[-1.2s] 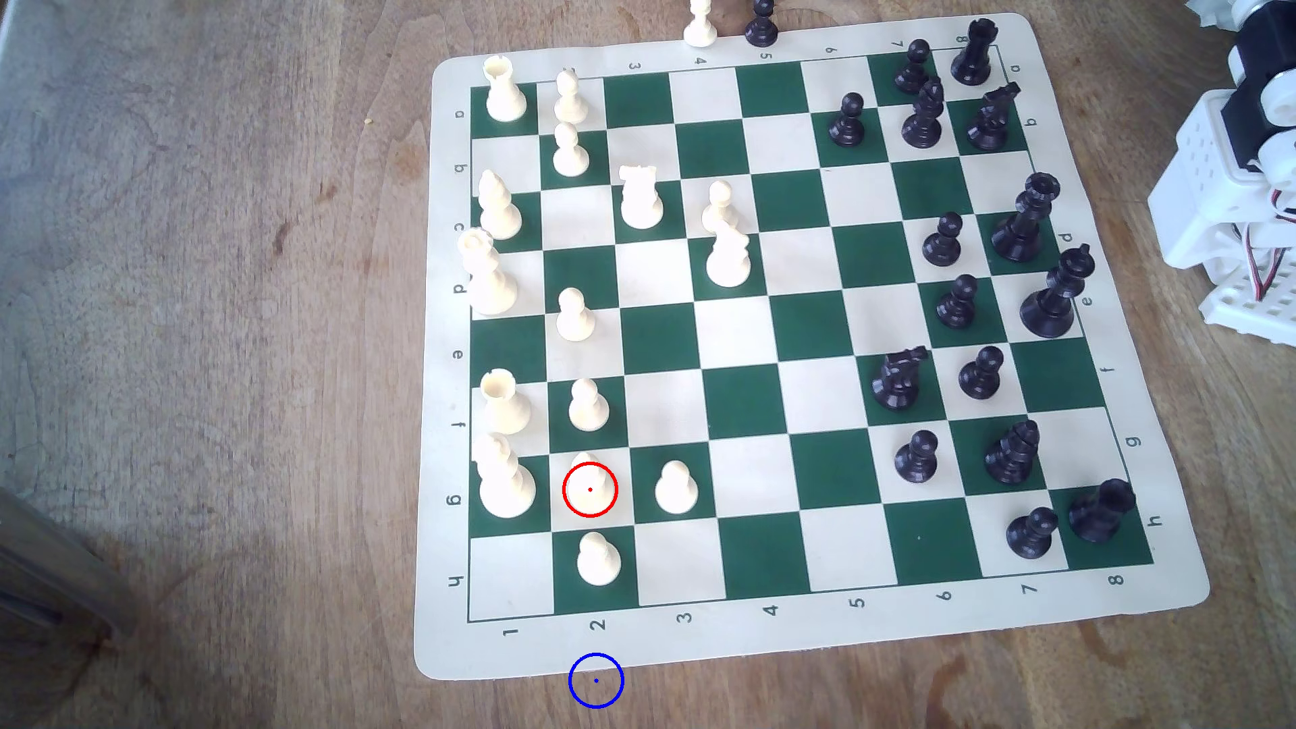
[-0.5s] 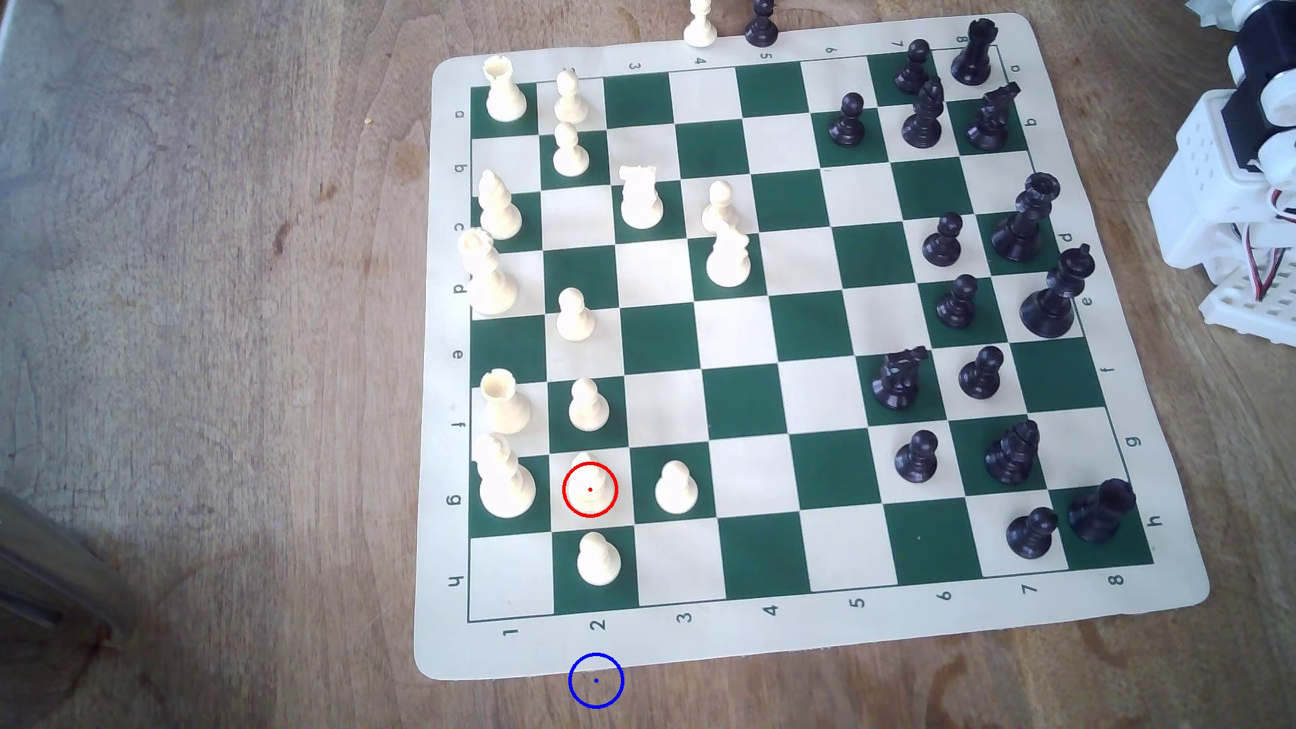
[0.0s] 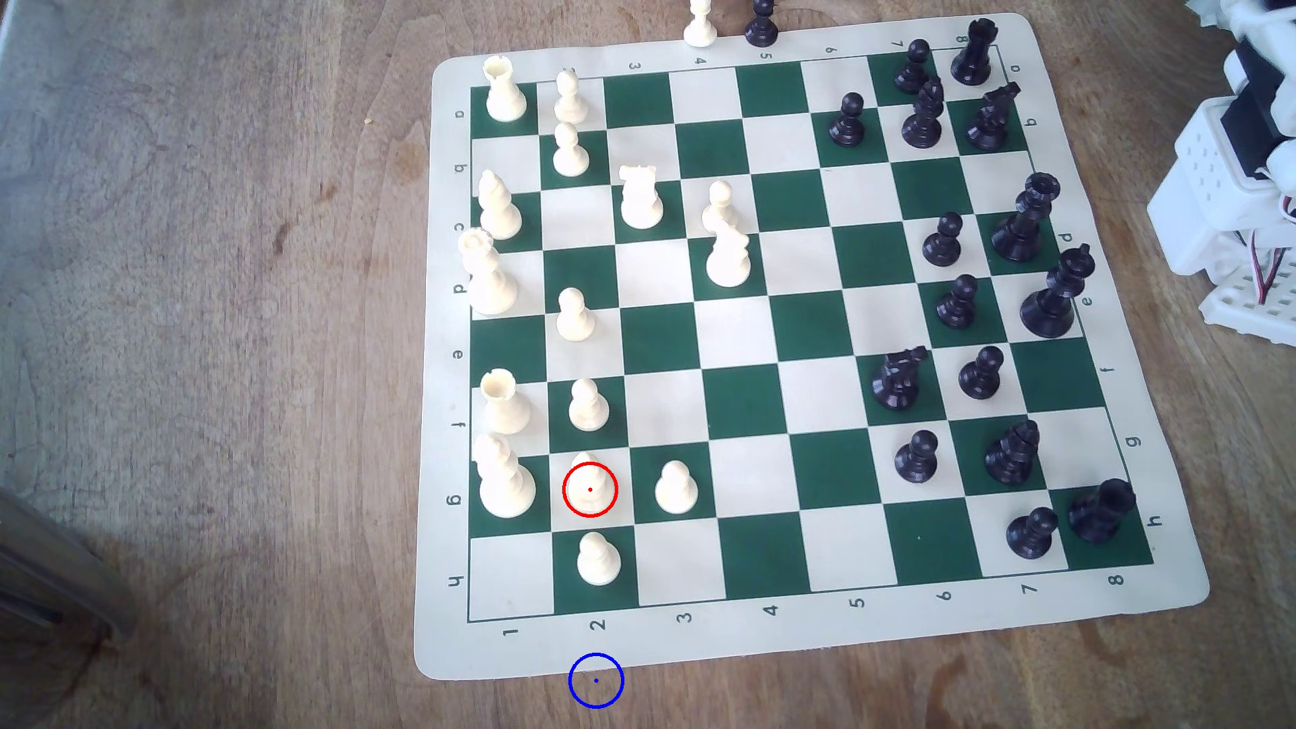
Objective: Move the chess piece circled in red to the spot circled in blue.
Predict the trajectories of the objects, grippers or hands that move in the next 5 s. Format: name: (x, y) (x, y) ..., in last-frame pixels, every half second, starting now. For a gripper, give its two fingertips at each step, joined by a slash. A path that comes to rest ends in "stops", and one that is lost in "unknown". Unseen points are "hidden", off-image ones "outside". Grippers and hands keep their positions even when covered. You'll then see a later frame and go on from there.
white bishop: (589, 484) (589, 484) (589, 484) (589, 484) (589, 484) (589, 484) (586, 478) (569, 454) (597, 488) (603, 563) (600, 644)
gripper: outside (788, 219)/(797, 242) (665, 454)/(676, 477) (595, 447)/(605, 473) (567, 447)/(577, 477) (561, 471)/(571, 501) (565, 471)/(570, 485) (549, 433)/(552, 446) (563, 445)/(567, 460) (622, 575)/(629, 591) (588, 627)/(596, 643)

